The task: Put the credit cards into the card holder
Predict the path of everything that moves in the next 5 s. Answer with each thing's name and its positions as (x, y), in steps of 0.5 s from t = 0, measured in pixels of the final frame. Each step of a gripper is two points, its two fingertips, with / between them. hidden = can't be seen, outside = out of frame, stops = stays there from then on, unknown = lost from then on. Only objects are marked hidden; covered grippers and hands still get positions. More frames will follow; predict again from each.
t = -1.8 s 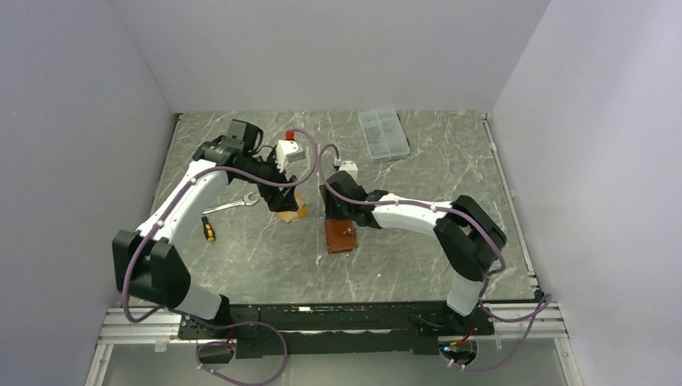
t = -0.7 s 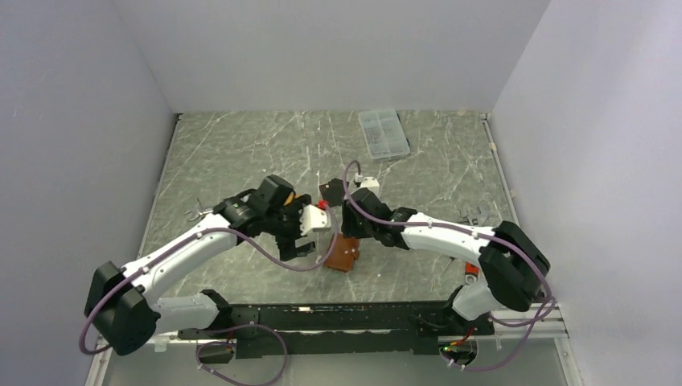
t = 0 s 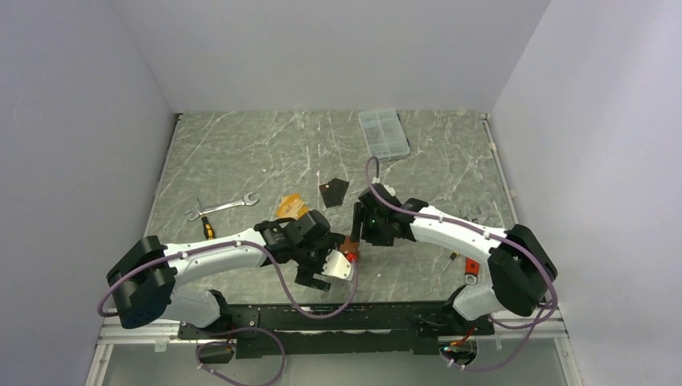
robot's left gripper: (330, 250)/(321, 280) (337, 262)/(328, 280) (337, 262)/(331, 274) (336, 263)/(331, 272) (336, 263)/(332, 271) (336, 263)/(332, 270) (337, 262)/(333, 269) (339, 261)/(334, 270) stops
robot's right gripper: (352, 239)/(372, 242) (345, 244)/(362, 248) (346, 248)/(361, 251) (352, 249)/(359, 250) (345, 245)/(357, 246) (351, 248)/(360, 249) (357, 248)/(364, 249) (363, 252)/(369, 253) (369, 256)/(371, 256) (368, 256)/(369, 256) (357, 249)/(357, 249)

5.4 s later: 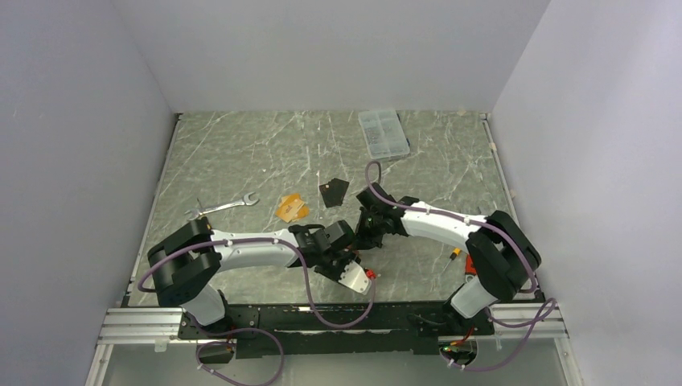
robot's left gripper: (342, 262)/(337, 271) (323, 243)/(319, 253) (329, 250)/(326, 256) (331, 253)/(327, 259) (332, 253)/(328, 259) (332, 253)/(329, 259) (332, 253)/(328, 259) (333, 252)/(330, 259) (336, 254)/(332, 261) stops

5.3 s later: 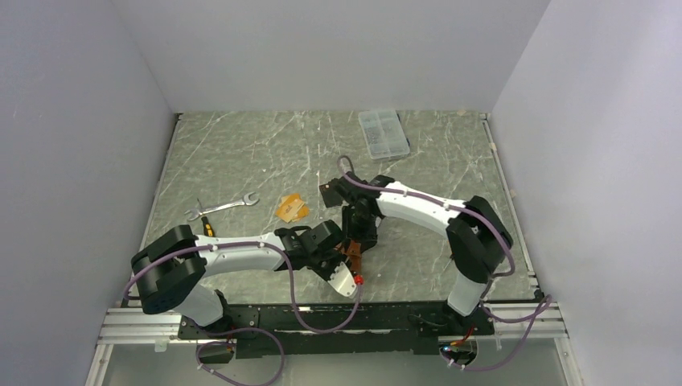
robot's right gripper: (347, 250)/(361, 251) (351, 249)/(362, 249) (351, 252)/(363, 252) (348, 255)/(359, 254) (351, 250)/(354, 250) (352, 250)/(359, 249) (353, 252)/(360, 251) (360, 257)/(365, 256) (358, 252)/(363, 251) stops

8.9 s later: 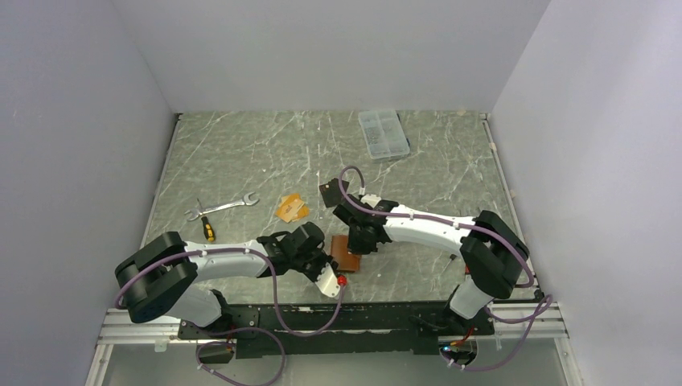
robot's left gripper: (330, 260)/(328, 265) (332, 259)/(329, 264) (332, 259)/(329, 264) (332, 259)/(330, 263) (332, 259)/(330, 263) (332, 259)/(329, 264) (331, 260)/(329, 264) (320, 266)/(317, 270) (297, 262)/(294, 267) (266, 262)/(263, 268) (272, 250)/(270, 256)
robot's right gripper: (355, 251)/(356, 251) (352, 250)/(353, 251) (352, 251)/(353, 251) (354, 248)/(355, 248) (353, 248)/(354, 248) (352, 249)/(353, 249) (353, 251)/(353, 251) (354, 253)/(354, 253) (354, 253)/(354, 253) (350, 254)/(360, 251) (339, 251)/(353, 247)

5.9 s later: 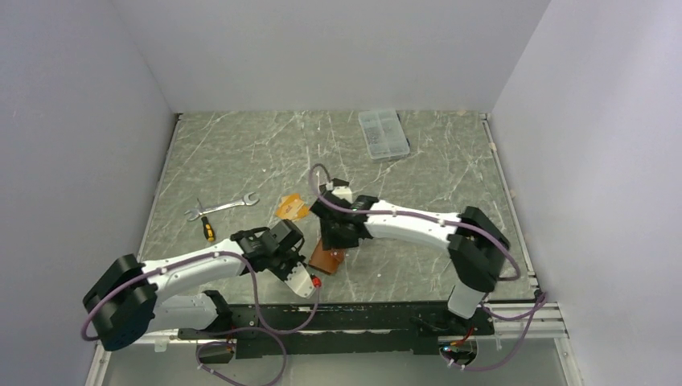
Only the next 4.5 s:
robot's left gripper: (289, 257)/(288, 259) (314, 265)/(314, 265) (335, 268)/(335, 268) (309, 257)/(309, 257) (328, 269)/(328, 269) (314, 250)/(313, 251) (279, 253)/(279, 255) stops
robot's right gripper: (328, 246)/(343, 245) (361, 245)/(372, 247) (367, 239)/(377, 241) (367, 242)/(375, 244) (369, 244)/(379, 247) (341, 233)/(355, 234) (342, 245)/(352, 244) (342, 246)/(350, 245) stops

